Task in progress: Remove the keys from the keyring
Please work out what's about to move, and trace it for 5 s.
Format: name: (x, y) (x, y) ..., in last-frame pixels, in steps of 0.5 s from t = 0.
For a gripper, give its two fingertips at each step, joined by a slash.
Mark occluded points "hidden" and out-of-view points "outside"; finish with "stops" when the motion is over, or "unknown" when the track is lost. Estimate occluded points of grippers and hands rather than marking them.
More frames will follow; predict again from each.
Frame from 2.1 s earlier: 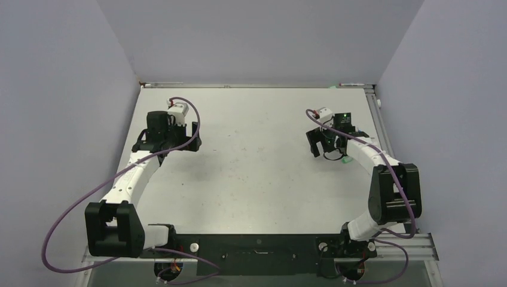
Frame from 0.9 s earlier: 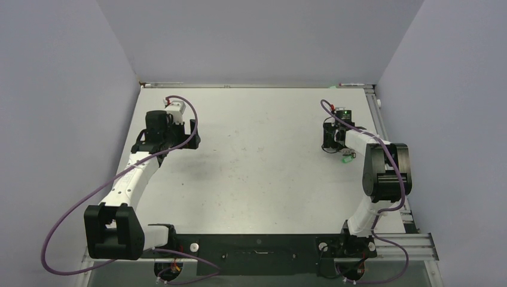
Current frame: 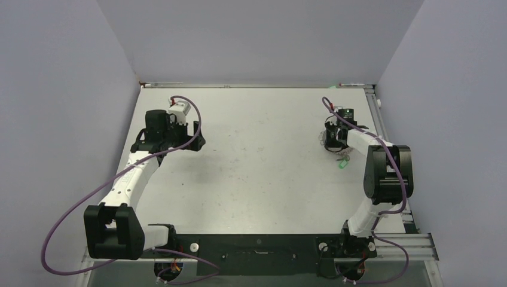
large metal keyring with blue and green tagged keys: (337, 142) (303, 142) (270, 147) (258, 156) (254, 158) (254, 153) (250, 152) (249, 150) (250, 147) (250, 137) (249, 135)
key with yellow tag: hidden hidden (259, 150) (244, 160) (237, 166) (237, 169) (237, 170) (239, 168) (231, 168) (230, 155) (230, 152)
robot's left gripper: (184, 137)/(205, 141) (200, 128)/(216, 139) (224, 121)/(232, 142) (241, 135)/(243, 155) (244, 147)/(245, 153) (244, 152)/(244, 153) (242, 149)/(242, 150) (241, 147)/(241, 148) (226, 123)/(229, 133) (222, 137)/(225, 148) (233, 141)/(234, 155)
robot's right gripper: (325, 145)/(327, 145) (294, 136)/(296, 136) (270, 145)/(272, 144) (262, 150)/(262, 149) (259, 152)/(259, 150) (261, 150)/(266, 134) (258, 160)/(260, 143) (254, 153)/(254, 150) (252, 148)/(253, 147) (251, 139)/(252, 137) (250, 136)/(251, 134)

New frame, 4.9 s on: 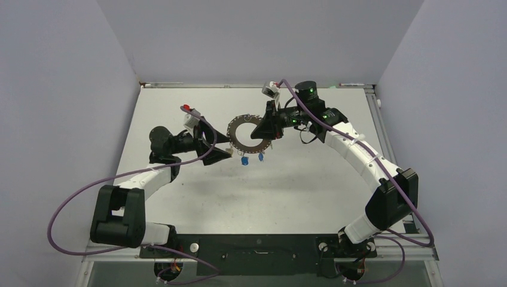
large metal keyring with blue and green tagged keys: (249, 135) (248, 134) (250, 133) (254, 130) (253, 133) (212, 145) (236, 154) (218, 164) (227, 165) (237, 164) (227, 167)
key with yellow tag: (229, 151) (234, 154) (234, 157) (231, 148) (227, 145) hidden hidden hidden (214, 144) stops
robot's left gripper: (230, 139)/(231, 154) (238, 147)/(238, 157) (238, 151)/(238, 152) (233, 143)/(233, 144) (231, 139)/(231, 139) (221, 141)/(222, 142) (219, 143)/(219, 144) (215, 150)/(215, 151) (220, 148)/(220, 149) (223, 147)/(223, 148) (219, 149)/(218, 149)
robot's right gripper: (251, 136)/(251, 135) (250, 136)/(251, 134) (251, 135)/(251, 134) (255, 130)/(255, 129) (255, 135)/(256, 134) (255, 151)/(258, 143) (258, 153)/(261, 138) (257, 152)/(260, 137) (254, 148)/(256, 131) (247, 151)/(249, 136) (240, 145)/(243, 129)

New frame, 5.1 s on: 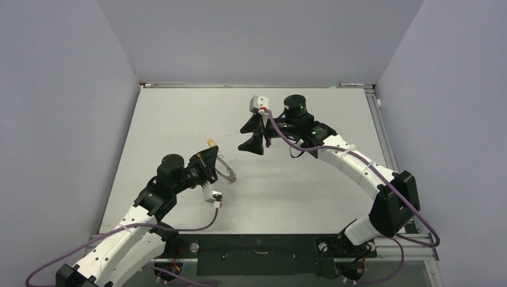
large metal keyring with blue and green tagged keys: (223, 168) (223, 172) (224, 170) (223, 170) (221, 167) (220, 165) (222, 171) (228, 175) (228, 176) stops
robot's left gripper: (218, 148)/(217, 148) (220, 148)/(219, 149) (220, 149)/(220, 150) (219, 147)/(218, 148) (218, 147)/(217, 147) (216, 145)/(215, 145) (218, 150)/(218, 151) (221, 159)/(220, 160) (221, 164)/(220, 165) stops
robot's right gripper: (238, 148)/(239, 132) (223, 164)/(223, 149) (221, 161)/(222, 152) (221, 163)/(221, 152) (221, 161)/(222, 154) (228, 152)/(230, 142) (234, 157)/(237, 145) (236, 162)/(238, 152) (236, 167)/(237, 159) (229, 174)/(229, 165) (228, 174)/(228, 168)

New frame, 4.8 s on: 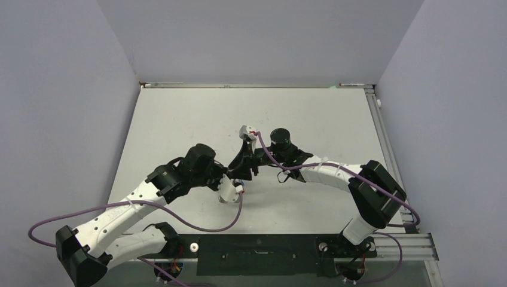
robot's right gripper: (228, 175)/(228, 167) (227, 175)/(228, 169) (229, 173)/(229, 171) (230, 170)/(230, 168) (231, 167)/(231, 166) (232, 168)/(232, 166) (231, 170)/(231, 168) (230, 176)/(229, 174) (230, 179)/(228, 170) (237, 165)/(238, 153) (238, 164)/(239, 154)

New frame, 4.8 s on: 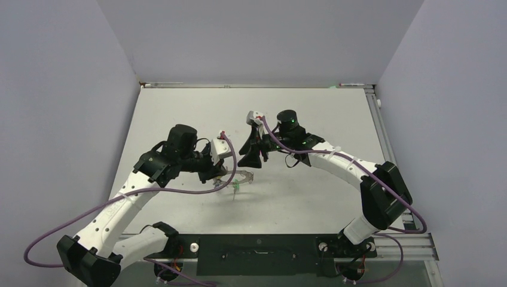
key with yellow tag: hidden (228, 189) (228, 188) (230, 181) (226, 172) stops
robot's left gripper: (226, 172)/(226, 173) (230, 179)/(231, 180) (231, 180)/(232, 180) (233, 175)/(233, 175) (228, 168)/(228, 167) stops
robot's right gripper: (238, 164)/(239, 153) (240, 165)/(241, 153) (241, 167)/(241, 158) (237, 171)/(236, 162) (236, 168)/(236, 160) (229, 165)/(229, 158) (227, 171)/(226, 166) (227, 168)/(227, 166) (230, 161)/(230, 160) stops

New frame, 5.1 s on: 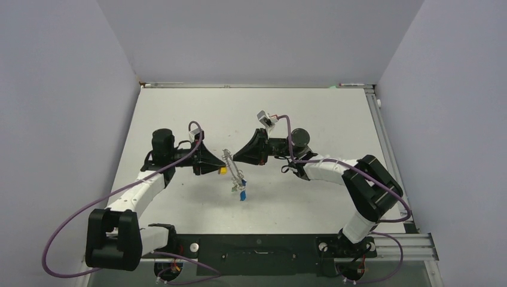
large metal keyring with blue and green tagged keys: (234, 170) (245, 163) (250, 159) (251, 162) (250, 161) (267, 148) (269, 156) (262, 162) stops
key with yellow tag: (223, 170) (212, 154) (176, 157) (169, 164) stops
robot's left gripper: (226, 165)/(226, 164) (213, 148)/(213, 148) (179, 152)/(180, 152) (168, 160)/(171, 160) (164, 160)/(176, 160) (169, 146)/(189, 151) (172, 146)/(192, 150) (176, 147)/(195, 151) (180, 147)/(198, 150) (172, 118)/(193, 122) (171, 121)/(192, 121)
robot's right gripper: (233, 157)/(233, 156) (245, 152)/(245, 151) (249, 151)/(250, 149) (250, 151)/(250, 150) (250, 150)/(250, 149) (269, 136)/(269, 135) (267, 143)/(268, 142) (246, 160)/(247, 159) (236, 152)/(246, 142) (282, 113)/(296, 106) (321, 131)/(338, 130)

